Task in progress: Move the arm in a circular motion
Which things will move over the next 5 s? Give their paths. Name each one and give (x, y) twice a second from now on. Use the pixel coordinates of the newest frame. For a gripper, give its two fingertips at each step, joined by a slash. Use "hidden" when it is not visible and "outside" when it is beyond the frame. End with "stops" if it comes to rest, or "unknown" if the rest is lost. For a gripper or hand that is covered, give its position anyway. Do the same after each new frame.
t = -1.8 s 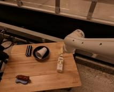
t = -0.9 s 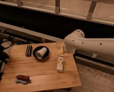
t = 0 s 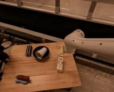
robot's right gripper: (59, 54)/(72, 52) (59, 53)/(72, 51) (58, 52)/(71, 49) (58, 52)/(70, 48) (56, 52)/(68, 48) (54, 52)/(65, 47) (53, 52)/(64, 46) (55, 53)/(65, 46) (53, 53)/(62, 46) (56, 53)/(62, 48) (56, 53)/(58, 50)

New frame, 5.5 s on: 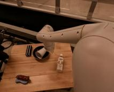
robot's right gripper: (51, 53)/(52, 52) (55, 50)/(56, 50) (61, 51)/(61, 50) (56, 53)/(57, 53) (52, 54)/(53, 53) (52, 51)/(52, 50) (59, 48)/(60, 48) (56, 49)/(56, 48) (53, 48)/(53, 47) (55, 47)/(55, 46) (55, 49)/(55, 49)

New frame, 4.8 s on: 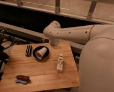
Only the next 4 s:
robot's right gripper: (55, 48)/(56, 48) (53, 48)/(53, 48) (54, 50)/(54, 49) (61, 50)/(61, 49) (55, 52)/(56, 52) (55, 53)/(55, 52) (58, 50)/(58, 49) (56, 51)/(56, 50) (57, 51)/(57, 51)

